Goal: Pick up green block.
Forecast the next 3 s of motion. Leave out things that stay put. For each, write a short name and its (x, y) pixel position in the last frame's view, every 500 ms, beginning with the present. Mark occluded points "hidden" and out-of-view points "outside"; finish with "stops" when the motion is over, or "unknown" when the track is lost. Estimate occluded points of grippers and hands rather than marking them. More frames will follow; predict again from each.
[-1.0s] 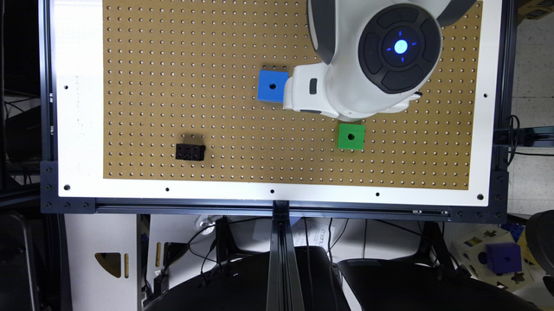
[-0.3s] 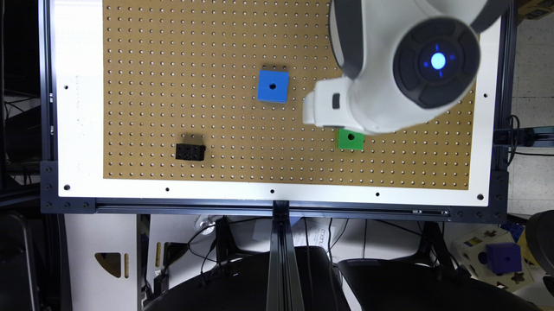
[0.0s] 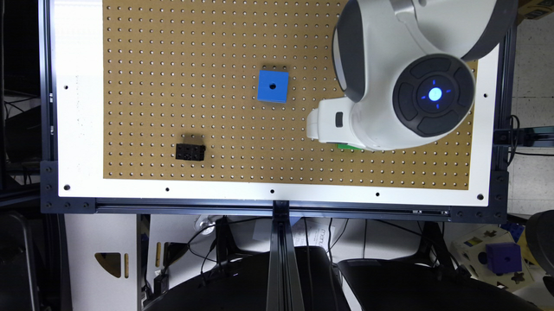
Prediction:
gripper: (351, 133) (349, 131) (354, 134) (354, 138) (364, 143) stops

